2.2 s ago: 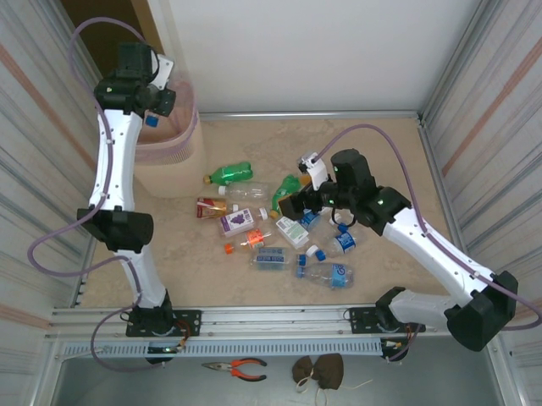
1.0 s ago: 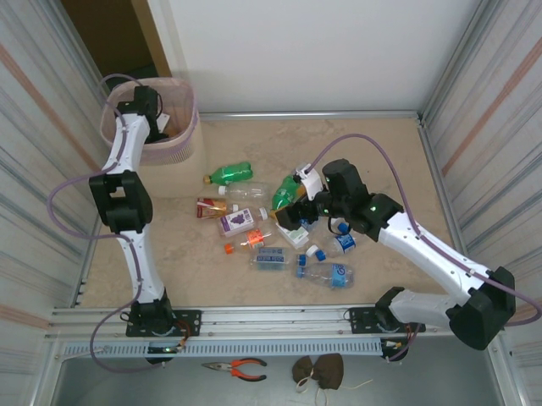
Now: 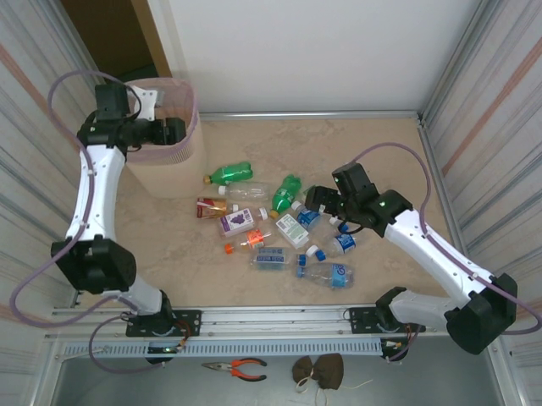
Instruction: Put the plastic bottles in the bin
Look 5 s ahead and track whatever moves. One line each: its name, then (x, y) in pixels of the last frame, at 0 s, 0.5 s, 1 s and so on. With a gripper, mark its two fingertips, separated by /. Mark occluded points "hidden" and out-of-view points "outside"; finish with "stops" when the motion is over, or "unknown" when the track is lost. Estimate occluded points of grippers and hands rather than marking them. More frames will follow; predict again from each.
clear Pepsi bottle: (340, 245) (340, 245) (340, 245) (342, 245) (355, 227) (340, 202) (312, 184) (303, 191) (299, 191) (265, 165) (191, 109)
robot's left gripper: (163, 128)/(184, 128) (182, 135)/(197, 138) (197, 140)/(212, 148) (205, 142)/(220, 151) (206, 139)/(220, 146) (242, 142)/(252, 154) (295, 173)/(295, 198) (310, 194)/(303, 218) (309, 200)/(304, 218) (276, 168)/(277, 185) (184, 98)/(196, 104)
robot's right gripper: (312, 200)/(342, 208) (342, 214)/(362, 236) (347, 229)/(358, 248) (350, 233)/(358, 249) (366, 215)/(375, 230) (342, 180)/(355, 185) (306, 177)/(317, 166) (296, 194)/(302, 175) (294, 201)/(301, 178) (309, 195)/(324, 168) (317, 190)/(335, 166)

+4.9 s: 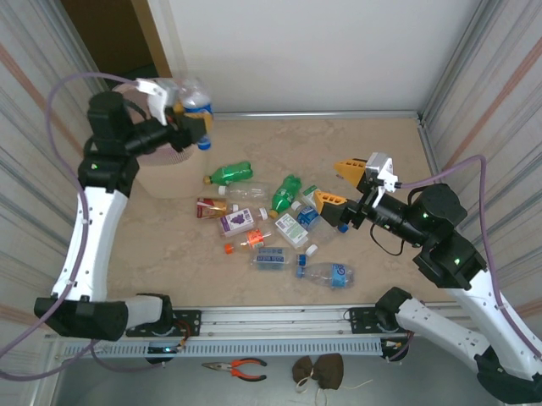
clear Pepsi bottle: (196, 110) (169, 107) (151, 111) hidden hidden hidden hidden hidden hidden hidden hidden
robot's left gripper: (200, 109)/(210, 118) (153, 89)/(165, 89) (151, 117)/(164, 115) (160, 144)/(173, 141) (160, 147)/(176, 144) (160, 134)/(176, 133) (151, 106)/(166, 109) (174, 102)/(186, 114) (222, 121)/(231, 139) (226, 126)/(235, 143) (225, 126)/(234, 143)
robot's right gripper: (317, 191)/(334, 166) (315, 191)/(333, 168) (317, 191)/(335, 170) (313, 190)/(332, 169) (313, 184)/(335, 169) (328, 173)/(353, 173) (339, 178)/(362, 186) (361, 178)/(382, 191) (362, 193)/(380, 208) (360, 201)/(373, 214) (363, 200)/(374, 211)

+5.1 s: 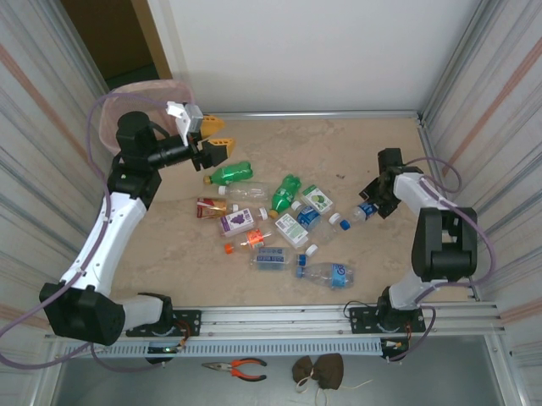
small bottle with blue label and cap: (363, 211) (353, 205) (342, 200) (334, 195) (332, 191) (330, 186) (300, 165) (229, 117) (163, 99) (136, 113) (138, 125)
robot's left gripper: (225, 125)/(234, 143) (263, 146)/(272, 167) (307, 187)/(316, 211) (324, 197)/(335, 217) (331, 196)/(340, 211) (331, 196)/(338, 207) (321, 191)/(329, 204) (239, 126)/(252, 133) (146, 104)/(162, 106) (127, 121)/(144, 122) (134, 144)/(151, 145)
robot's right gripper: (366, 199)/(378, 210) (371, 181)/(385, 190) (348, 174)/(363, 179) (329, 171)/(346, 174) (327, 172)/(343, 173) (325, 170)/(347, 172) (327, 169)/(356, 171) (348, 167)/(380, 172) (350, 170)/(381, 175) (341, 173)/(373, 177) (339, 176)/(370, 181)

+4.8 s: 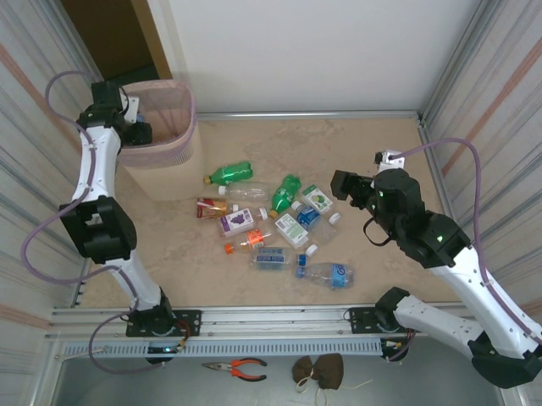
water bottle with light blue label: (327, 274) (327, 274) (327, 274) (327, 274) (327, 274) (327, 274) (327, 274) (327, 274) (327, 273) (320, 256) (301, 214)
robot's left gripper: (130, 136)/(146, 137) (138, 150)/(156, 150) (139, 139)/(159, 139) (148, 118)/(166, 117) (184, 142)/(198, 145) (185, 153)/(198, 157) (188, 157)/(201, 161) (210, 160)/(222, 167) (223, 161)/(234, 170) (220, 155)/(232, 164) (234, 148)/(246, 161)
robot's right gripper: (340, 173)/(372, 178) (340, 179)/(370, 184) (341, 185)/(371, 190) (337, 199)/(367, 205) (323, 228)/(351, 220) (324, 264)/(335, 233) (338, 288)/(338, 257) (339, 292)/(337, 264) (338, 283)/(338, 266) (337, 275)/(338, 257) (308, 239)/(318, 222)

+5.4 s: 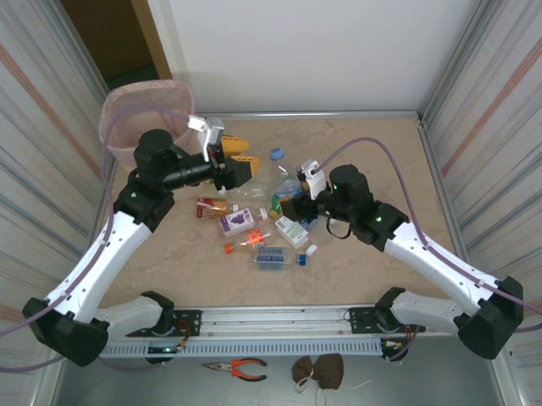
water bottle with light blue label: (285, 180) (269, 166) (268, 160) (267, 157) (264, 157) (234, 130) (198, 122) (162, 122) (134, 123) (141, 127) hidden
robot's left gripper: (249, 146)/(259, 162) (268, 148)/(278, 163) (277, 152)/(284, 166) (276, 151)/(285, 167) (273, 151)/(280, 164) (246, 128)/(257, 141) (165, 87)/(184, 93) (116, 111)/(136, 112) (127, 129)/(146, 129) (131, 132)/(152, 130) (131, 113)/(153, 111)
robot's right gripper: (280, 200)/(293, 188) (262, 186)/(274, 172) (261, 180)/(273, 166) (260, 176)/(273, 162) (256, 176)/(271, 160) (268, 176)/(292, 152) (281, 176)/(308, 153) (278, 179)/(304, 156) (277, 180)/(303, 157) (278, 179)/(305, 157) (295, 175)/(324, 163)

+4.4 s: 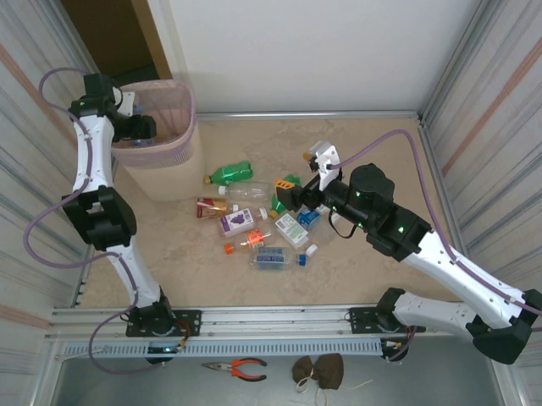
blue-label bottle with white cap: (313, 222) (313, 222) (313, 222) (313, 222) (312, 220) (312, 219) (310, 208) (307, 193) (303, 180) (296, 173) (294, 173)
robot's left gripper: (131, 133)/(152, 132) (129, 115)/(151, 113) (149, 118)/(166, 116) (167, 139)/(181, 138) (172, 147)/(184, 145) (174, 152)/(186, 150) (178, 153)/(190, 150) (202, 153)/(214, 153) (250, 156)/(261, 165) (284, 159)/(292, 176) (294, 160)/(300, 178)
robot's right gripper: (277, 179)/(304, 156) (288, 177)/(317, 162) (318, 186)/(345, 182) (316, 222)/(336, 219) (312, 229)/(330, 225) (310, 234)/(329, 229) (312, 236)/(329, 232) (312, 219)/(329, 214) (296, 203)/(309, 194) (287, 199)/(298, 187) (286, 199)/(298, 187)

